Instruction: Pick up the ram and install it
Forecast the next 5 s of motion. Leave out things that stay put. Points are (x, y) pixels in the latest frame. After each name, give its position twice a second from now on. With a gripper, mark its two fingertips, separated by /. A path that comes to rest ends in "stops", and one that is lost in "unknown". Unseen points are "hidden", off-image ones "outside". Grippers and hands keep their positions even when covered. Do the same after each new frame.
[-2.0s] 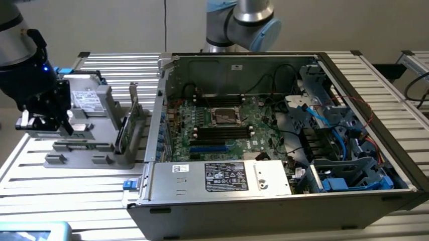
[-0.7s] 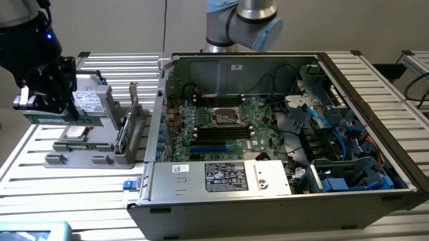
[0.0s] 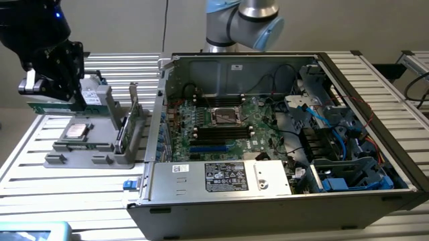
green RAM stick: (68, 109) (79, 105) (91, 101) (104, 99) (118, 98) (132, 98) (146, 98) (159, 97) (173, 97) (187, 97) (200, 96)
gripper: (80, 108)/(79, 109) (90, 103)/(89, 104) (103, 100)/(102, 101) (116, 98)/(115, 99) (130, 97)/(129, 98) (143, 96)/(143, 98) (157, 96)/(157, 97) (171, 96)/(171, 97) (184, 96)/(184, 97) (198, 96)/(198, 97) (211, 96)/(211, 97)

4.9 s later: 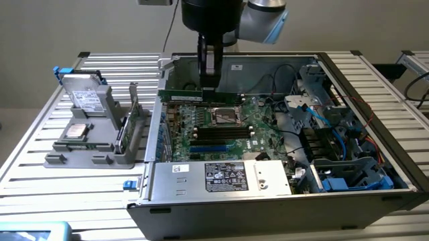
green RAM stick: (198, 96) (207, 94) (217, 92) (219, 89) (221, 86) (222, 85) (224, 84) (225, 82) (226, 80) stops
gripper: (208, 96)/(208, 97) (220, 94)/(220, 96) (227, 91)/(227, 92) (229, 87)/(229, 88) (231, 83)/(231, 84) (232, 83)/(232, 84) (232, 81)/(232, 82) (235, 80)/(235, 81) (237, 77)/(237, 78) stops

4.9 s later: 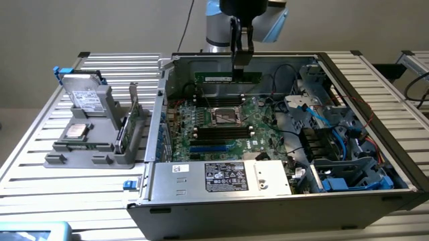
green RAM stick: (228, 78) (227, 78) (227, 78) (227, 78) (226, 82) (226, 86) (225, 89) (225, 91) stops
gripper: (237, 76)/(237, 77) (236, 74)/(236, 75) (236, 74)/(236, 74) (235, 77)/(235, 78) (235, 80)/(235, 81) (234, 84)/(234, 85) (234, 87)/(234, 88) (233, 89)/(234, 90) stops

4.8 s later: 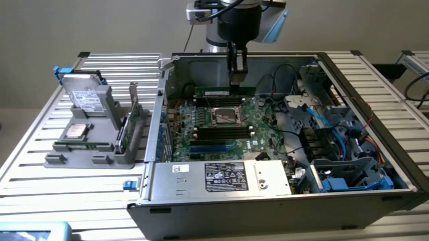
green RAM stick: (225, 92) (225, 93) (225, 94) (225, 95) (225, 97) (225, 99) (225, 102) (225, 104) (225, 107) (225, 109) (225, 112)
gripper: (233, 90)/(234, 91) (233, 90)/(234, 91) (233, 90)/(233, 91) (233, 92)/(233, 93) (233, 95)/(233, 96) (233, 97)/(233, 98) (233, 100)/(233, 101) (233, 103)/(233, 104) (233, 106)/(233, 107) (232, 109)/(232, 109) (232, 111)/(232, 112)

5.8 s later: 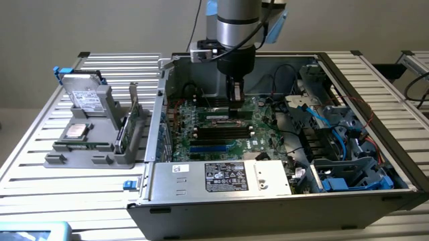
green RAM stick: (225, 116) (225, 116) (225, 117) (225, 117) (225, 118) (225, 118) (225, 119) (225, 121) (225, 122) stops
gripper: (232, 114)/(232, 115) (232, 115)/(233, 115) (232, 115)/(233, 116) (232, 116)/(233, 116) (232, 116)/(233, 117) (232, 116)/(232, 117) (232, 117)/(232, 117) (232, 118)/(232, 118) (232, 120)/(232, 120) stops

